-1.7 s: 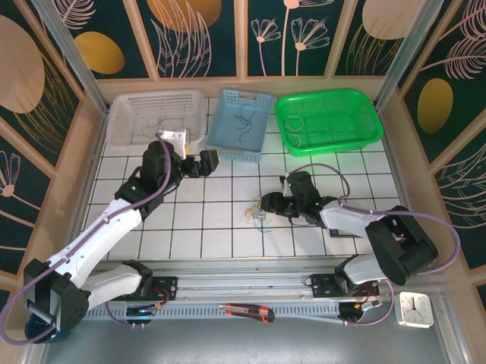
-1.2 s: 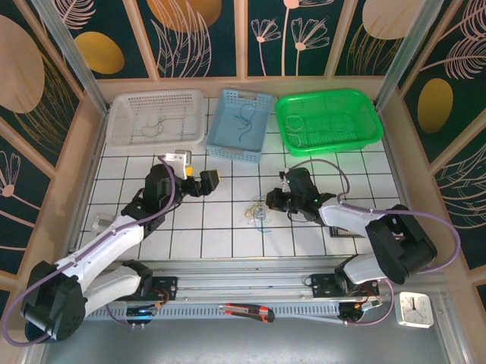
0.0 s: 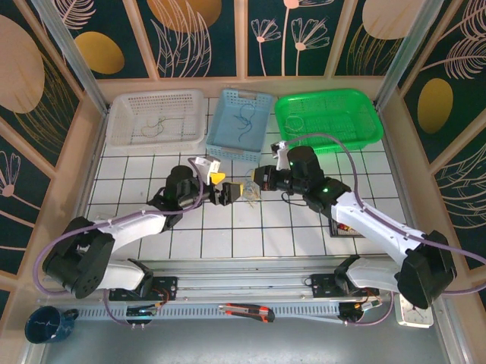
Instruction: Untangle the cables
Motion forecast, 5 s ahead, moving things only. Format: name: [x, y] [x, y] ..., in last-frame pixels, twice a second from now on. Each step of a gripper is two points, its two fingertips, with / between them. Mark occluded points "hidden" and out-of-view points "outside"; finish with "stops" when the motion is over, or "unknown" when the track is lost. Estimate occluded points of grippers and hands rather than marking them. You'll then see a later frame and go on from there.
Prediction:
blue cable: [250, 189] [248, 178] [247, 168] [245, 157] [260, 157] [246, 167] [245, 173] [242, 163] [260, 133] [260, 138] [254, 120]
yellow cable: [250, 195] [246, 191] [243, 187] [239, 184] [261, 193] [241, 191] [245, 204] [245, 202] [238, 214] stops
white cable: [250, 191] [247, 188] [244, 184] [241, 180] [260, 189] [242, 187] [245, 201] [243, 199] [239, 212] stops
yellow cable: [251, 197] [247, 193] [243, 190] [239, 186] [261, 196] [242, 194] [247, 209] [247, 205] [239, 215] stops
robot's left gripper: [225, 176]/[242, 185] [233, 177]/[248, 186] [239, 182]/[247, 186] [236, 191]/[243, 195] [232, 194]/[243, 199] [232, 190]/[245, 200] [240, 182]/[252, 191] [247, 190]/[250, 192] [242, 198]/[247, 201] [240, 195]/[249, 201] [236, 184]/[251, 194]
robot's right gripper: [253, 174]/[253, 174] [245, 174]/[245, 174] [240, 161]/[240, 161] [250, 126]/[250, 126] [257, 122]/[257, 122] [253, 142]/[253, 142] [242, 150]/[242, 150] [242, 131]/[242, 131] [281, 87]/[281, 87] [280, 78]/[280, 78] [272, 76]/[272, 76]

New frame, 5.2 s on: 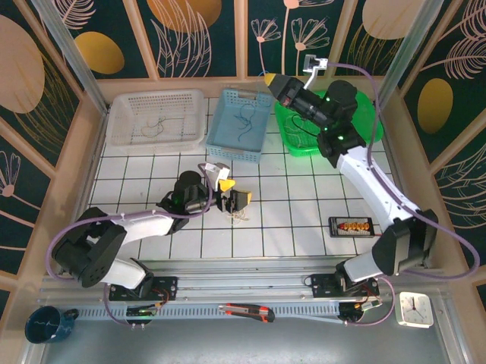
blue cable: [251, 111] [242, 117] [237, 124] [232, 131] stops
robot's left gripper: [235, 183]/[250, 193] [222, 172]/[240, 180] [202, 161]/[223, 164] [197, 159]/[218, 159] [198, 161]/[219, 161] [193, 167]/[215, 165] [193, 168]/[216, 166] [204, 156]/[227, 159] [223, 183]/[241, 191] [228, 192]/[242, 201] [232, 201]/[242, 207]
robot's right gripper: [266, 77]/[266, 77] [254, 82]/[254, 82] [246, 92]/[246, 92] [235, 100]/[242, 105] [239, 104]/[247, 108] [249, 150]/[258, 151] [251, 191]/[261, 190] [250, 201]/[260, 199] [253, 201]/[263, 201] [256, 199]/[266, 199] [258, 199]/[268, 199]

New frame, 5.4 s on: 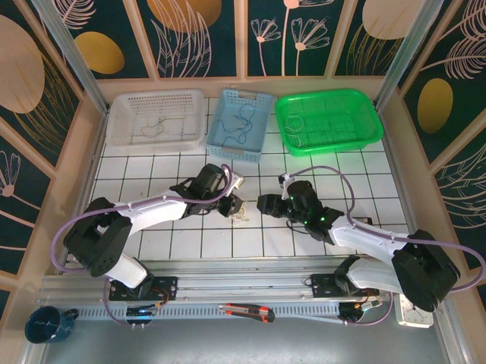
yellow cable: [238, 212] [242, 210] [245, 204] [247, 195] [249, 189] [252, 187] [251, 186] [250, 178] [259, 155] [249, 122] [212, 105]
white cable: [239, 212] [242, 213] [242, 210] [243, 205] [246, 200] [249, 196] [249, 197] [247, 192] [252, 203] [251, 210] [251, 210]
yellow cable: [238, 213] [242, 212] [243, 211] [244, 207] [247, 202] [250, 200] [250, 201] [246, 193] [258, 201] [260, 205] [260, 205]
robot's left gripper: [238, 202]/[241, 204] [246, 196]/[246, 196] [253, 188]/[253, 188] [254, 165]/[254, 165] [254, 159]/[254, 159] [255, 157]/[255, 157] [258, 155]/[258, 155] [260, 150]/[260, 150] [262, 137]/[262, 137] [252, 100]/[252, 100] [203, 76]/[203, 76]
robot's right gripper: [258, 200]/[269, 200] [254, 203]/[265, 203] [248, 202]/[258, 203] [250, 201]/[259, 203] [266, 191]/[277, 193] [262, 190]/[275, 188] [246, 187]/[258, 182] [240, 177]/[250, 173] [244, 179]/[246, 179] [249, 192]/[254, 191] [256, 176]/[267, 175]

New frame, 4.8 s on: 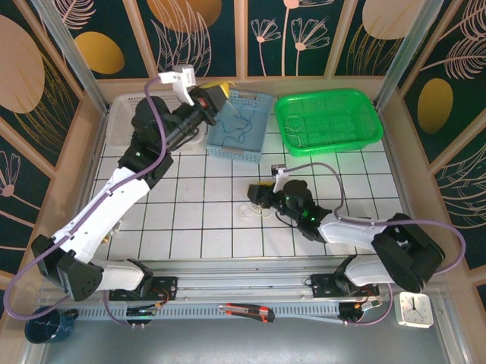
yellow cable: [232, 104] [181, 108] [183, 113] [184, 118] stops
robot's left gripper: [225, 83]/[225, 83] [178, 79]/[178, 79] [170, 81]/[177, 78] [165, 93]/[185, 85] [175, 116]/[196, 111] [201, 163]/[220, 158] [194, 162]/[213, 156] [182, 158]/[200, 149] stops
robot's right gripper: [249, 186]/[258, 184] [274, 168]/[285, 169] [273, 168]/[284, 170] [275, 171]/[286, 173] [275, 178]/[285, 180] [270, 179]/[281, 179] [239, 207]/[247, 204] [230, 211]/[239, 207] [235, 214]/[244, 210] [241, 214]/[241, 214] [230, 193]/[230, 193]

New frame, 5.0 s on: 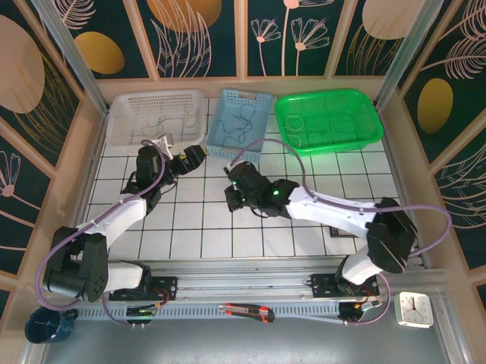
white cable: hidden [248, 182] [240, 185] [237, 184] [235, 182] [232, 180] [236, 165] [247, 132] [260, 137] [260, 143] [256, 148]
yellow cable: hidden [251, 184] [243, 188] [239, 189] [238, 188] [237, 188] [235, 190] [234, 206] stops
robot's left gripper: [185, 157]/[202, 149] [194, 164]/[209, 159] [210, 180]/[226, 182] [220, 182]/[236, 190] [225, 178]/[241, 188] [231, 171]/[247, 181] [233, 184]/[239, 187] [230, 189]/[237, 191] [228, 170]/[242, 175] [233, 163]/[245, 170] [238, 151]/[249, 158]
robot's right gripper: [230, 193]/[230, 193] [238, 166]/[238, 166] [236, 168]/[236, 168] [232, 167]/[232, 167] [231, 168]/[231, 168] [227, 167]/[227, 167] [231, 150]/[231, 150] [246, 120]/[246, 120] [257, 134]/[257, 134] [261, 136]/[261, 136] [255, 145]/[255, 145]

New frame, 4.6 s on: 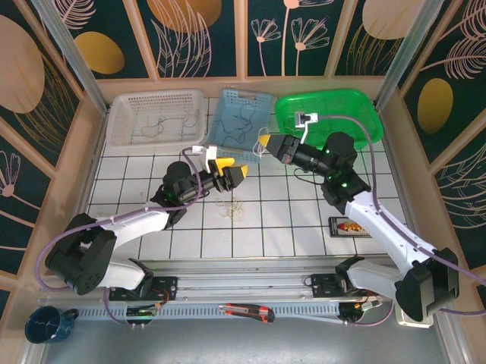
white cable: [260, 143] [255, 149] [251, 154] [247, 158] [248, 152] [248, 145] [245, 142] [241, 138] stops
robot's left gripper: [234, 160]/[246, 167] [238, 150]/[249, 157] [241, 152]/[249, 158] [238, 142]/[238, 142] [238, 137]/[238, 137] [235, 132]/[235, 132] [230, 128]/[230, 128] [228, 126]/[228, 126] stops
robot's right gripper: [261, 139]/[261, 139] [253, 146]/[253, 146] [244, 153]/[244, 153] [248, 168]/[248, 168] [251, 179]/[252, 179] [250, 181]/[253, 183] [250, 176]/[255, 176] [242, 170]/[252, 167] [232, 164]/[242, 159] [233, 157]/[235, 156] [257, 165]/[257, 165]

